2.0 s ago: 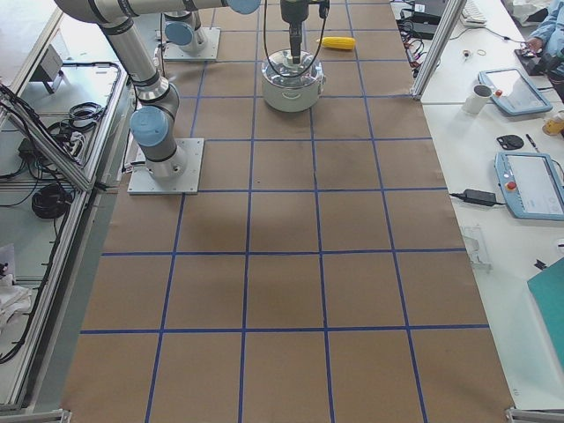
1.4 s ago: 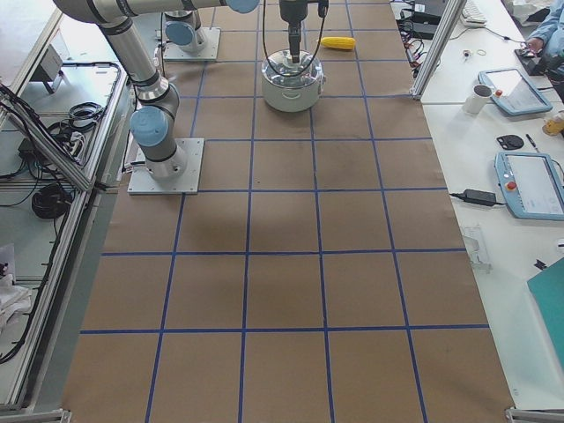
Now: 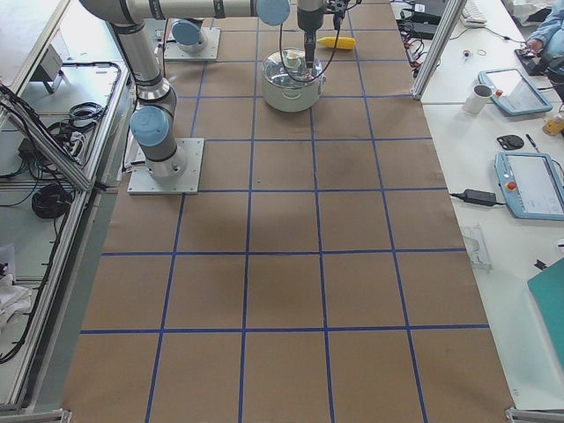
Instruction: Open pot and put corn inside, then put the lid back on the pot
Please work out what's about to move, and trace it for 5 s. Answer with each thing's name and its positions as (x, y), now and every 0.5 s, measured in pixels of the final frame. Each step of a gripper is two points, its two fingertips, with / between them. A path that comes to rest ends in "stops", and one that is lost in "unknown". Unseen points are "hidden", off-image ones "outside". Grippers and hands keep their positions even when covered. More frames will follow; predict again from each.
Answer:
yellow corn cob: (337, 42) (337, 42) (338, 42) (338, 40) (338, 37) (337, 34) (332, 25) (324, 22) (313, 38) (302, 55) (295, 67)
left gripper: (309, 68)/(309, 60) (302, 67)/(302, 59) (296, 66)/(296, 59) (296, 66)/(296, 60) (297, 63)/(297, 58) (298, 60)/(298, 55) (297, 59)/(297, 55) (295, 61)/(295, 56) (292, 65)/(292, 60) (290, 68)/(290, 63) (289, 70)/(289, 65)
right gripper: outside outside (338, 41)/(338, 35) (340, 44)/(340, 39) (340, 41)/(340, 36) (340, 38)/(340, 33) (335, 30)/(335, 24) (327, 26)/(326, 21) (316, 42)/(315, 37) (305, 58)/(305, 53) (298, 68)/(298, 63)

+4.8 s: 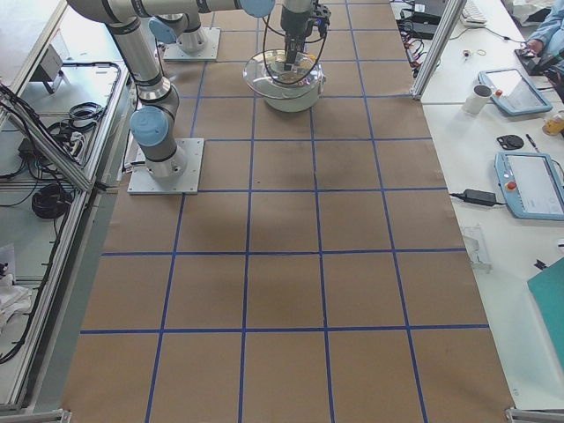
yellow corn cob: (295, 65) (294, 71) (293, 77) (293, 83) stops
glass pot lid: (282, 74) (283, 73) (284, 72) (285, 71) (290, 64) (293, 59) (293, 63) (292, 68) stops
left gripper: (288, 71)/(288, 65) (289, 70)/(289, 64) (291, 69)/(291, 63) (292, 67)/(292, 62) (295, 61)/(295, 56) (298, 56)/(298, 52) (297, 60)/(297, 56) (296, 64)/(296, 60) (297, 66)/(297, 60) (296, 66)/(296, 59) (291, 57)/(291, 50)

